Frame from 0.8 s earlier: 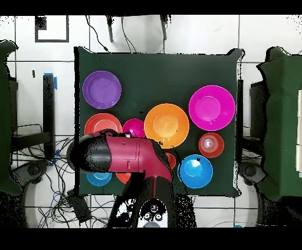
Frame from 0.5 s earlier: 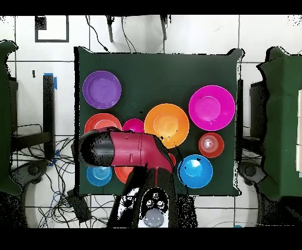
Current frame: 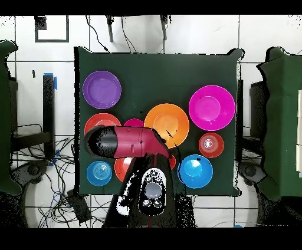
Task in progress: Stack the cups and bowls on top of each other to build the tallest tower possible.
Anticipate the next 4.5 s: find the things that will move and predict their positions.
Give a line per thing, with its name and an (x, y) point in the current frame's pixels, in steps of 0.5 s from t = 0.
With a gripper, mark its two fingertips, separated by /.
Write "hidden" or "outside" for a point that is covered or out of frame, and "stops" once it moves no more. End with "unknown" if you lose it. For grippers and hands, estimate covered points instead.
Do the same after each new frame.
gripper: (119, 135)/(129, 135) (122, 134)/(131, 135) (122, 136)/(132, 136) (123, 136)/(132, 136) (132, 131)/(141, 133) (136, 135)/(146, 137) (136, 139)/(146, 140) (143, 145)/(152, 147) (147, 149)/(156, 150) (145, 155)/(154, 156)

